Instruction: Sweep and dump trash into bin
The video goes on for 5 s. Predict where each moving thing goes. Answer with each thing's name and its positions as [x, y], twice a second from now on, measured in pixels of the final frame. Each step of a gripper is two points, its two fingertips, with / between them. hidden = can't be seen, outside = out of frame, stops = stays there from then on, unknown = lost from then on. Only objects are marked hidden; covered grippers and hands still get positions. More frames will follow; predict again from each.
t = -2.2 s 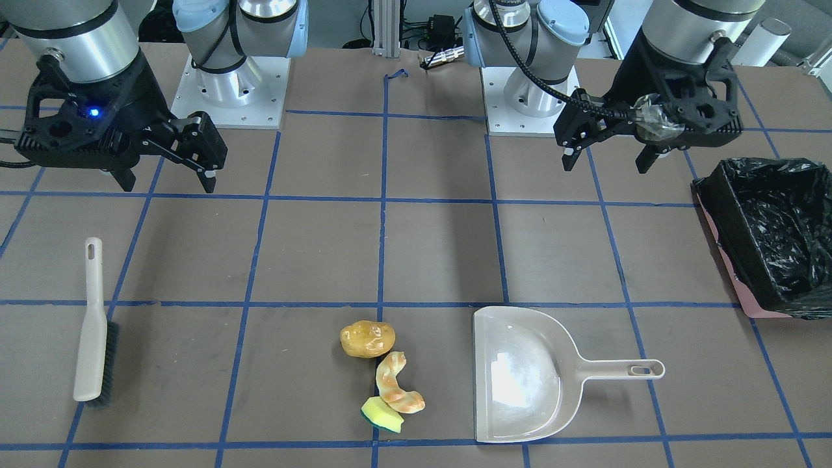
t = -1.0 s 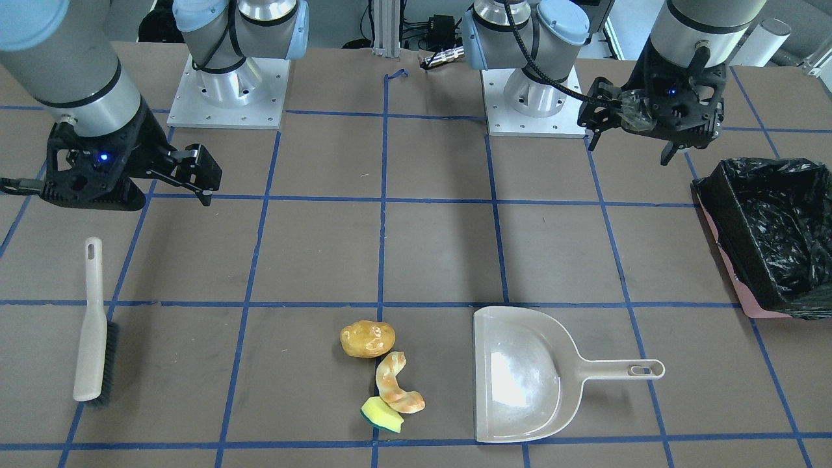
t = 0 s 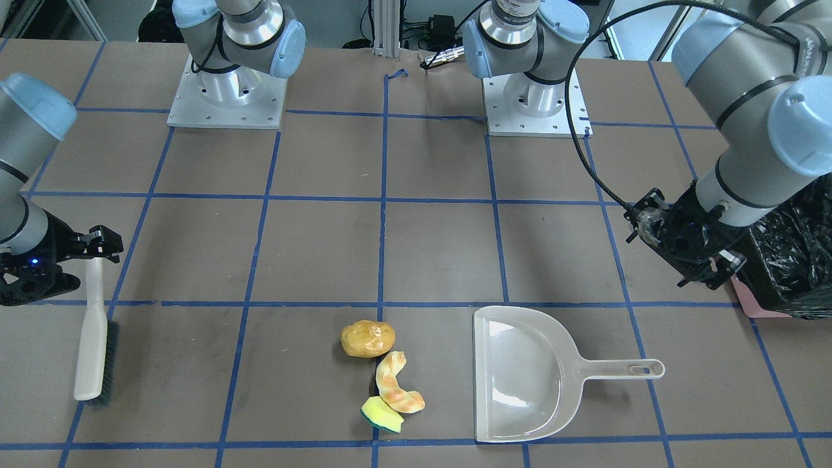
white hand brush: [94, 329] [94, 329] [94, 329] [94, 329] [92, 329] [91, 329] [121, 328] [188, 327] [254, 325] [300, 323] [339, 321]
robot's left gripper: [677, 279]/[630, 240] [664, 351]/[633, 301] [648, 389]/[631, 336] [631, 401]/[618, 348] [619, 396]/[608, 345] [618, 389]/[609, 352] [617, 379]/[612, 361] stops
robot's right gripper: [117, 259]/[62, 274] [124, 256]/[77, 268] [123, 255]/[80, 266] [116, 257]/[81, 265] [107, 260]/[88, 264] [101, 260]/[84, 263] [112, 253]/[95, 256] [190, 245]/[172, 244] [296, 243]/[281, 239] [365, 242]/[352, 236] [388, 251]/[375, 245]

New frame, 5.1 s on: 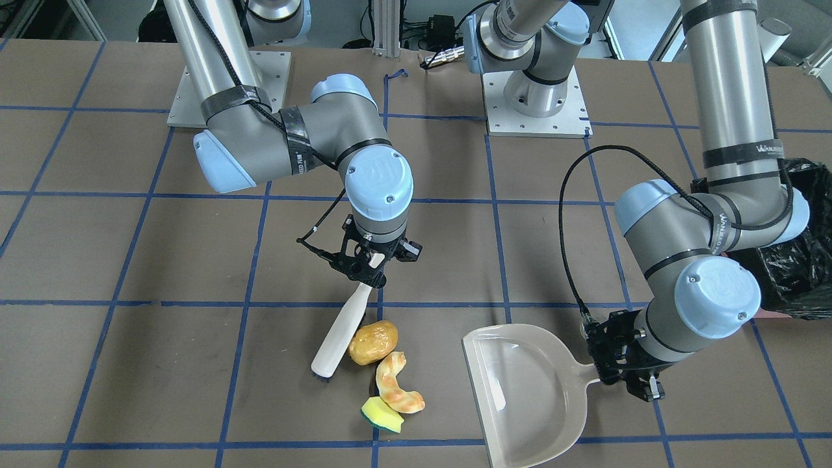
white hand brush: [346, 321] [360, 334] [374, 347] [395, 356] [433, 353] [472, 350] [486, 350] [405, 354] [253, 348] [123, 343] [84, 342]
white dustpan: [543, 389] [541, 388] [540, 388] [538, 387] [536, 387] [533, 387] [532, 387] [536, 385] [570, 369] [616, 345] [713, 290]
golden potato: [373, 342] [388, 346] [402, 350] [423, 354] [460, 354] [498, 355] [523, 355] [513, 354] [548, 335] [595, 310] [691, 261]
curved croissant: [397, 383] [409, 389] [421, 395] [439, 399] [473, 401] [508, 402] [534, 403] [536, 401] [569, 386] [614, 363] [709, 314]
yellow-green sponge: [382, 415] [389, 414] [396, 413] [411, 413] [449, 417] [487, 421] [514, 423] [509, 418] [546, 402] [596, 377] [696, 321]
robot's left gripper: [616, 378]/[609, 360] [615, 378]/[608, 360] [614, 378]/[607, 360] [609, 378]/[602, 360] [606, 378]/[599, 360] [605, 379]/[598, 360] [604, 378]/[597, 360] [603, 378]/[596, 359] [608, 377]/[601, 358] [686, 347]/[679, 329] [808, 291]/[800, 275]
robot's right gripper: [390, 253]/[377, 248] [399, 269]/[386, 264] [403, 276]/[389, 272] [407, 277]/[393, 275] [428, 279]/[414, 279] [472, 275]/[458, 276] [497, 268]/[483, 269] [431, 262]/[415, 261] [286, 260]/[269, 258] [139, 265]/[122, 265] [98, 267]/[81, 267]

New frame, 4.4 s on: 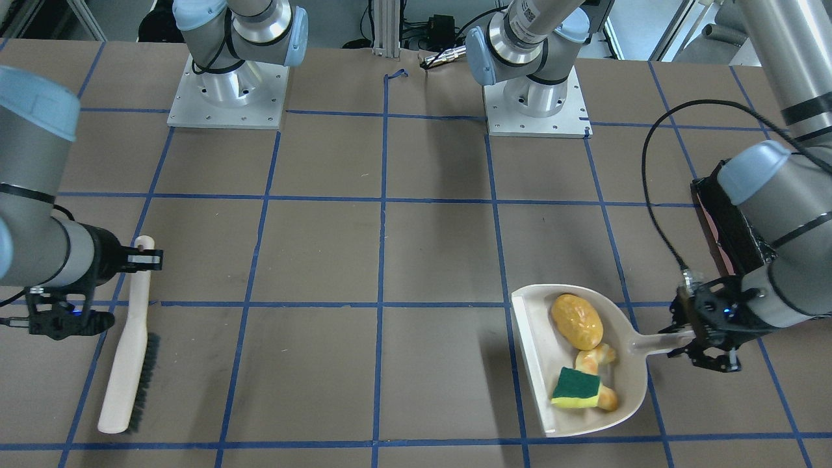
white hand brush: [131, 343] [92, 342] stops
white dustpan: [597, 356] [693, 301] [785, 235] [828, 204] [829, 210] [830, 217] [829, 216] [827, 213] [825, 205] [823, 184] [815, 171]
golden potato: [576, 320] [671, 271] [771, 211] hidden hidden hidden hidden hidden [763, 195] stops
curved croissant: [595, 373] [690, 324] hidden hidden hidden hidden hidden hidden [764, 211] stops
yellow-green sponge: [576, 389] [676, 332] [771, 259] [817, 221] [822, 225] [826, 228] [805, 228] [777, 227] [758, 226] stops
robot's left gripper: [665, 355]/[658, 337] [782, 304]/[774, 287] outside outside outside outside outside outside outside outside outside
robot's right gripper: [161, 263]/[144, 263] [100, 267]/[83, 267] [103, 266]/[87, 267] [107, 267]/[91, 268] [117, 271]/[76, 273] [105, 269]/[51, 269] [55, 192]/outside [137, 150]/[58, 141] [228, 153]/[153, 145] [235, 169]/[160, 164] [226, 175]/[150, 173]

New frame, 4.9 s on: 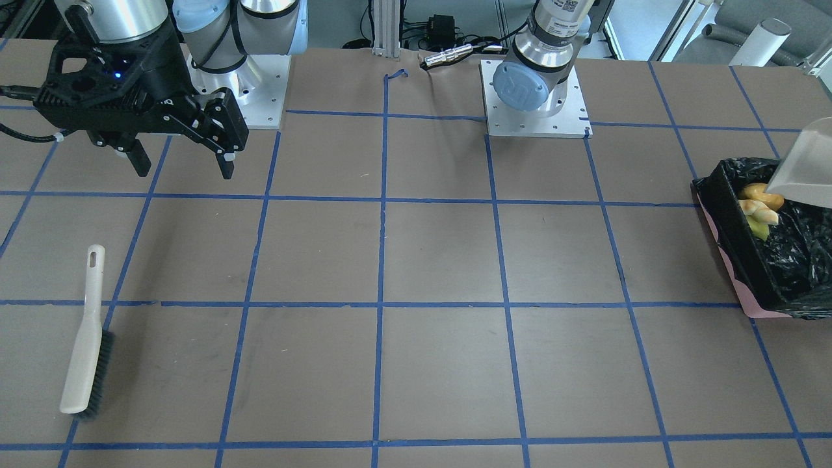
white dustpan: [822, 166] [753, 214] [686, 261] [630, 306] [574, 352] [546, 376] [540, 372] [536, 365] stops
robot's left gripper: outside outside [774, 289]/[768, 271] [684, 343]/[680, 323] [634, 377]/[632, 357] [617, 386]/[614, 367] [610, 382]/[608, 363] [608, 385]/[604, 353] [609, 386]/[596, 334] [568, 330]/[538, 279] [570, 245]/[519, 207]

